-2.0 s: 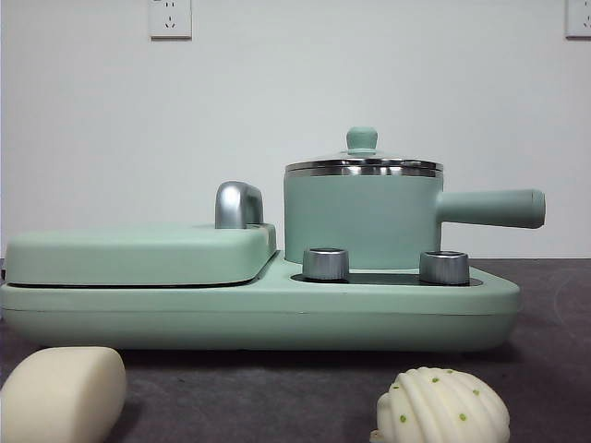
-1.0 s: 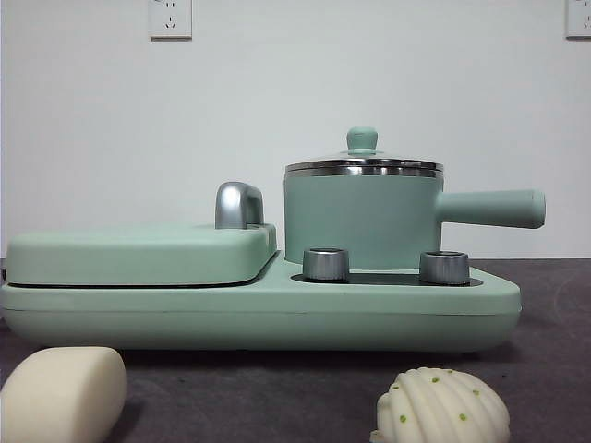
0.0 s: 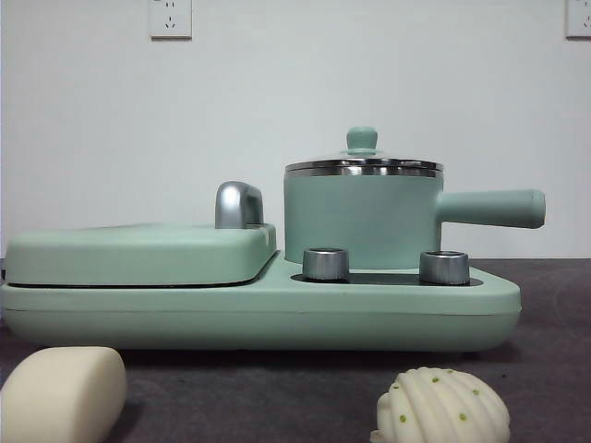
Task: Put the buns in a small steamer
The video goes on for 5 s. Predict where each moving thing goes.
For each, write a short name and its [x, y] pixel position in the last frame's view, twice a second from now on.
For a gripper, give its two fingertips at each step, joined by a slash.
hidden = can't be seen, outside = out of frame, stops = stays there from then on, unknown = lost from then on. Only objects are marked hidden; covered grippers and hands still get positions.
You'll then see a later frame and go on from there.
glass lid with green knob: [363, 157] [363, 157] [363, 157] [363, 157] [363, 157] [363, 157] [365, 156] [320, 92] [206, 29] [132, 11] [119, 8]
left gripper: outside outside [220, 40]/[249, 12] [304, 93]/[337, 75] [352, 133]/[386, 121] [356, 149]/[389, 141] [370, 148]/[385, 143] [325, 71]/[340, 64] outside outside outside
right gripper: outside outside outside outside outside outside outside outside [392, 0]/[425, 6] [220, 93]/[264, 118] [63, 288]/[147, 262]

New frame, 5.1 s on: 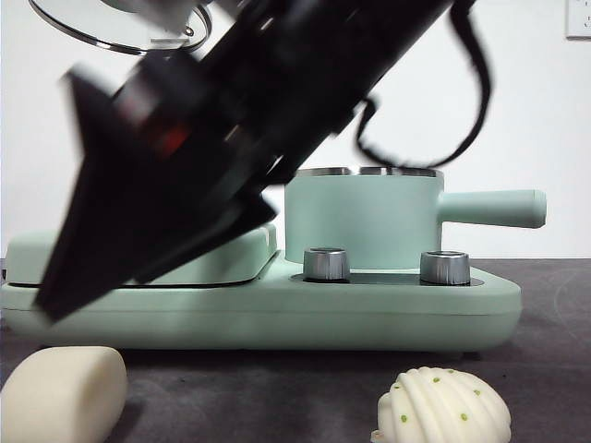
glass lid with green knob: [118, 8] [112, 10] [108, 11] [108, 11] [107, 12] [105, 16] [105, 16] stops
plain white bun: [63, 399] [66, 386] [126, 282] [326, 86] [370, 87] [337, 162] hidden hidden hidden hidden hidden
right gripper: [44, 314]/[134, 280] [20, 415]/[96, 377] [110, 263]/[179, 265] [315, 60]/[366, 90] [359, 71]/[401, 88] [325, 165]/[360, 173] [321, 191]/[365, 197] [338, 165]/[390, 175] [365, 125]/[419, 142] [445, 375]/[494, 357] [425, 441]/[480, 425]

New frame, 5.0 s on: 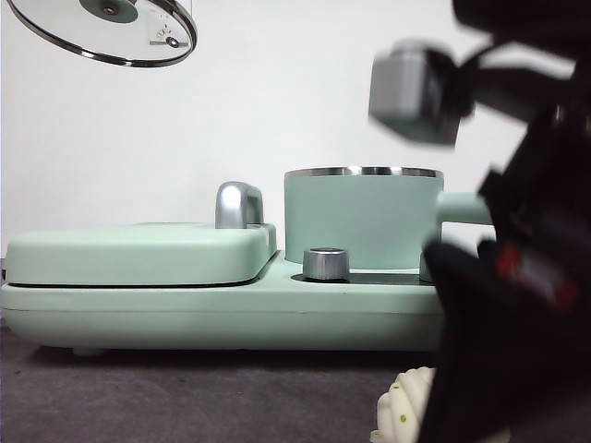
glass lid with green knob: [102, 19] [102, 19] [102, 19] [102, 19] [102, 19] [102, 19] [102, 19] [102, 19] [102, 19] [130, 25] [261, 79]
twisted bun with green flecks: [441, 412] [437, 335] [416, 180] [389, 52] [386, 106] [386, 182] hidden hidden hidden hidden hidden
right gripper: [425, 441]/[480, 425] [419, 369]/[473, 351] [393, 202]/[455, 193] [362, 59]/[421, 69] [363, 112]/[404, 117] [357, 192]/[395, 194] [357, 170]/[401, 175] [372, 97]/[419, 108] [416, 1]/[464, 22] [517, 65]/[566, 87] [540, 12]/[588, 41]

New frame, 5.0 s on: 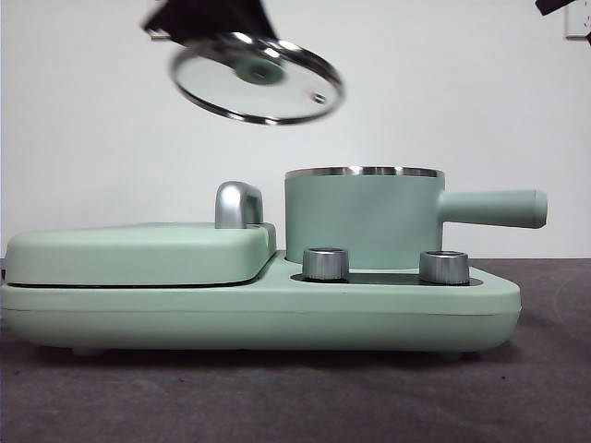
glass lid with green knob: [257, 78] [348, 104] [358, 146] [373, 144] [367, 149] [365, 151] stops
left gripper: [260, 51]/[277, 42] [353, 89]/[367, 81] [365, 134]/[378, 129] [380, 130]/[393, 125] [375, 137]/[388, 133] [373, 139]/[386, 135] [371, 147]/[384, 142] [371, 148]/[384, 143] [370, 147]/[383, 143] [370, 146]/[383, 142] [343, 143]/[384, 141]
right gripper: [540, 12]/[588, 41] [536, 10]/[585, 44] [536, 10]/[585, 44] [536, 12]/[586, 44] [537, 14]/[587, 44] [536, 23]/[587, 51] [527, 46]/[580, 74] stops

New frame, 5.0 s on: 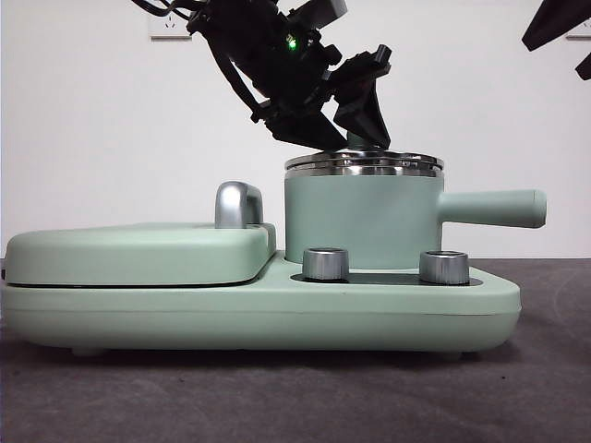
left gripper: [347, 147]/[389, 146] [232, 47]/[269, 24] [126, 57]/[158, 34] [96, 64]/[105, 57] [91, 68]/[101, 62] outside outside outside outside outside outside
right gripper: [526, 47]/[579, 75] [518, 37]/[569, 70] [482, 23]/[522, 51] [484, 38]/[494, 47] [483, 37]/[491, 44] [483, 37]/[491, 44] [482, 35]/[490, 43] [482, 35]/[490, 43] [568, 26]/[574, 33] outside outside

